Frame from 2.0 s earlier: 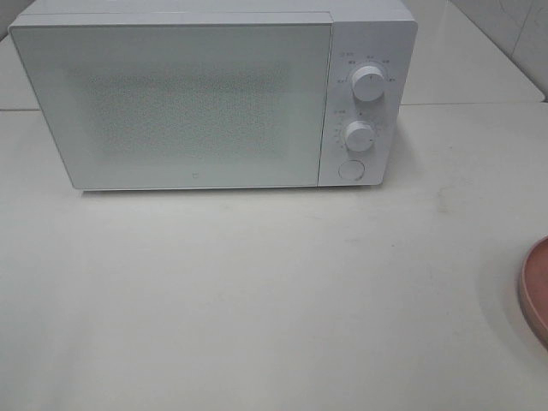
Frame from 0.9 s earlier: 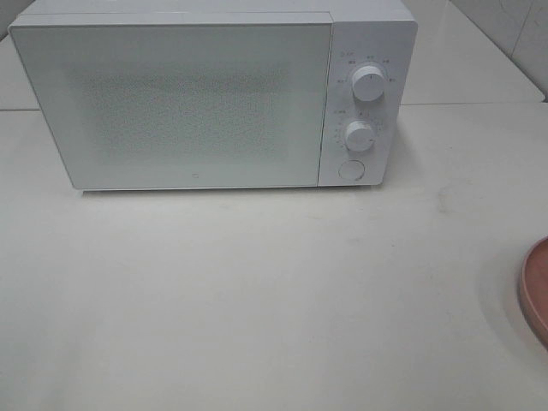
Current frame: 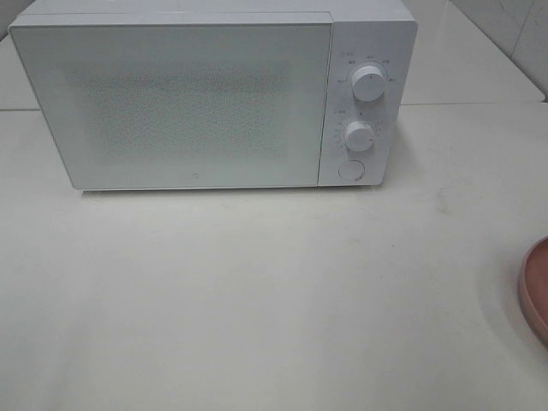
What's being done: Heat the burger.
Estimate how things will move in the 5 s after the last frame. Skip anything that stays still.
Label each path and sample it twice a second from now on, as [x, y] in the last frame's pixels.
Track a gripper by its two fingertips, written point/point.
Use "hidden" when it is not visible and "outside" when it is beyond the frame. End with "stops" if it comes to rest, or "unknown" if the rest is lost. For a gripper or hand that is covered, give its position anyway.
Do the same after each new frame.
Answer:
black robot gripper: outside outside [515, 84]/[529, 80] [468, 119]/[478, 117] [416, 151]/[425, 151] [367, 177]/[375, 177] [348, 179]/[356, 179] [358, 172]/[363, 175] [365, 184]/[366, 189] [358, 189]/[358, 196] [351, 179]/[351, 186]

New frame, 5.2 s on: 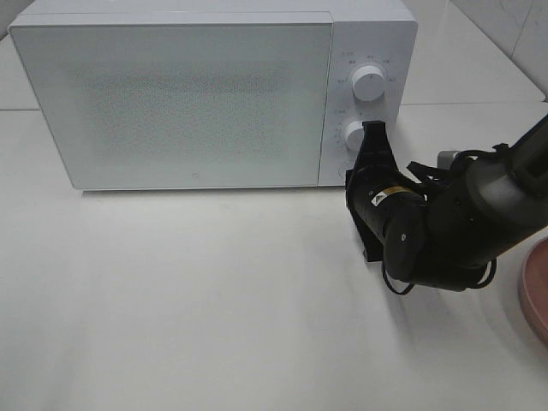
white microwave door: [183, 104] [183, 104] [177, 119] [171, 134] [163, 149] [146, 163] [130, 178] [120, 187] stops
black robot gripper: [350, 173]/[350, 180] [348, 166]/[348, 173] [348, 166]/[348, 173] [347, 166]/[347, 172] [347, 166]/[347, 173] [347, 171]/[347, 179] [347, 177]/[347, 185] [345, 201]/[348, 209] [362, 249]/[373, 251] [379, 297]/[399, 293] [434, 302]/[469, 293]

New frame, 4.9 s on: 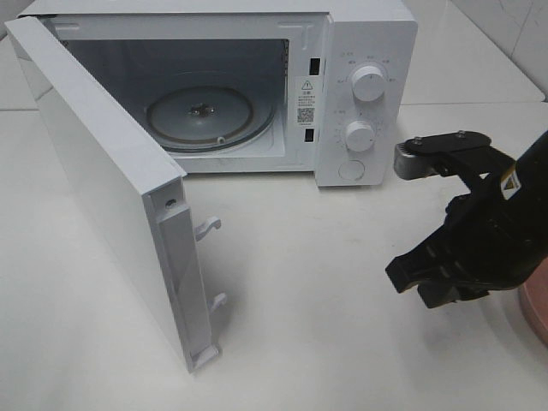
pink plate: [538, 289] [538, 289] [538, 289] [538, 289] [538, 289] [538, 289] hidden hidden hidden hidden [533, 227]
black robot gripper: [427, 302]/[460, 295] [460, 301]/[505, 289] [489, 308]/[534, 287] [482, 322]/[528, 296] [492, 324]/[530, 301] [500, 330]/[531, 308] [511, 331]/[535, 311] [523, 332]/[539, 313] [530, 325]/[542, 308] [530, 305]/[542, 289] [529, 286]/[541, 271]

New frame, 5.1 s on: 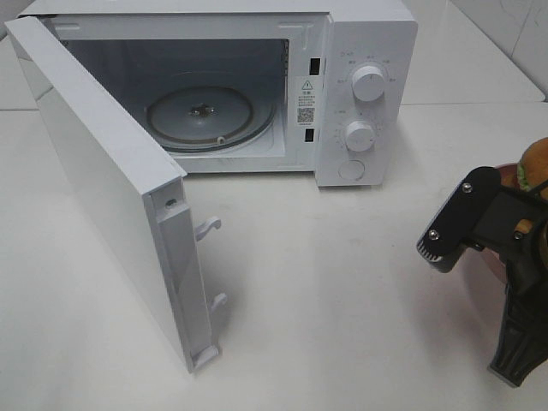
pink plate: [533, 227] [485, 228] [438, 229] [391, 231] [366, 225] [342, 219] [312, 203] [281, 184] [251, 167] [227, 157] [208, 134]
burger with lettuce: [539, 182] [476, 191] [415, 195] [355, 198] [333, 195] [311, 192] [283, 178] [254, 161] [226, 146] [202, 137] [185, 110]
black robot gripper: [529, 283]/[541, 267] [501, 277]/[511, 259] [473, 270]/[481, 249] [445, 264]/[450, 240] [427, 254]/[434, 231] [409, 244]/[417, 222] [378, 225]/[385, 204] [342, 203]/[350, 184] [308, 183]/[315, 166] [280, 170]/[286, 153] [256, 148]/[262, 131]

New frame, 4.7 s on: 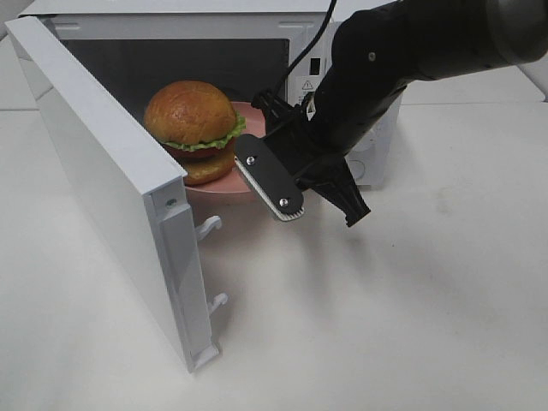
pink plate: [219, 152] [201, 122] [207, 116] [212, 112] stops
burger with lettuce: [193, 133] [180, 94] [184, 91] [189, 89] stops
black robot gripper: [270, 165]/[276, 148] [247, 136]/[253, 120] [241, 130]/[246, 115] [238, 129]/[242, 113] [234, 130]/[238, 114] [230, 146]/[231, 99] [234, 160]/[235, 87] [248, 170]/[252, 90] [276, 188]/[284, 101] [311, 211]/[322, 121] [363, 242]/[371, 167]

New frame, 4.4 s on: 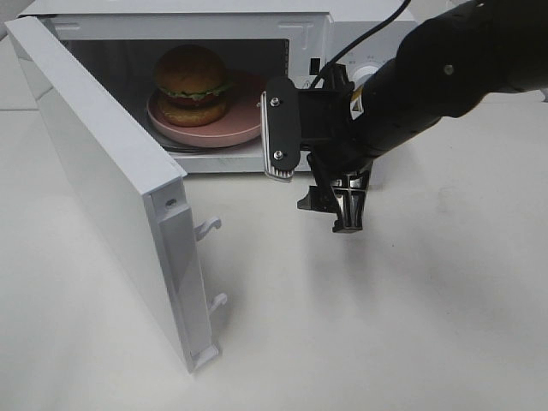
black robot gripper: [301, 205]/[313, 111] [352, 236]/[361, 158] [404, 268]/[410, 204] [445, 293]/[450, 241] outside outside outside outside outside outside outside

